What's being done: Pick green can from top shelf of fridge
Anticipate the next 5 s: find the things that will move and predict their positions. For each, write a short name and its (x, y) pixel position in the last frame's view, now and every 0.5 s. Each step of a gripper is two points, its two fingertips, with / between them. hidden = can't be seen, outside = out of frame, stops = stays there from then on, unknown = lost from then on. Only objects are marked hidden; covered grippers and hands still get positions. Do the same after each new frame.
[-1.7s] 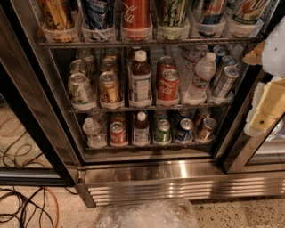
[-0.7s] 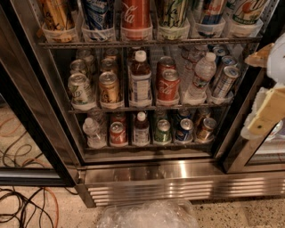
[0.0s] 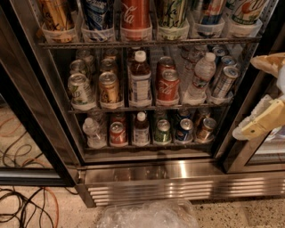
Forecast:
robot gripper: (235, 134)/(252, 61) (227, 128)/(247, 55) (219, 123)/(246, 52) (211, 118)/(246, 50) (204, 113)/(247, 48) (187, 102)/(238, 43) (171, 92)/(228, 38) (159, 85)/(222, 35) (157, 83)/(222, 39) (156, 80)/(225, 43) (159, 74)/(233, 43)

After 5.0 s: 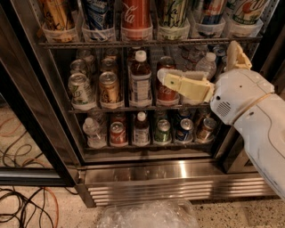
robot gripper: (159, 74)/(233, 43) (158, 74)/(229, 41) (159, 69)/(226, 36) (161, 61)/(225, 29) (157, 53)/(220, 20) (152, 48)/(216, 14) (157, 41)/(206, 15) (161, 35)/(198, 16) (160, 35)/(199, 16) (160, 34)/(200, 15) (160, 31)/(201, 12)

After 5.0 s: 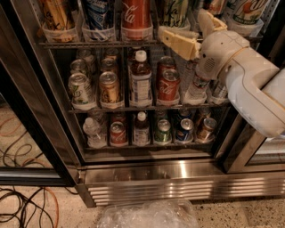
green LaCroix can: (172, 15) (172, 15) (172, 15) (172, 15) (172, 15) (174, 14) (174, 13) (174, 13) (175, 10) (175, 7) (176, 3)
robot gripper: (160, 31)/(201, 12) (158, 27)/(198, 8) (155, 22)/(194, 4) (154, 17)/(192, 0) (152, 13)/(189, 0) (158, 11)/(189, 0) (160, 10)/(189, 0) (160, 9)/(189, 0) (160, 7)/(189, 0) (162, 3)/(191, 0) (163, 0)/(192, 0)

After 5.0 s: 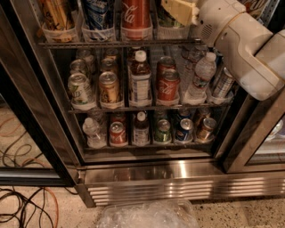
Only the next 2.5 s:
green LaCroix can: (176, 3) (174, 7) (172, 12) (168, 26) (164, 41) (161, 50)
robot gripper: (163, 0)/(192, 0) (159, 4)/(191, 0) (155, 7)/(190, 0) (148, 25)/(185, 14) (142, 43)/(180, 28) (138, 55)/(177, 37)

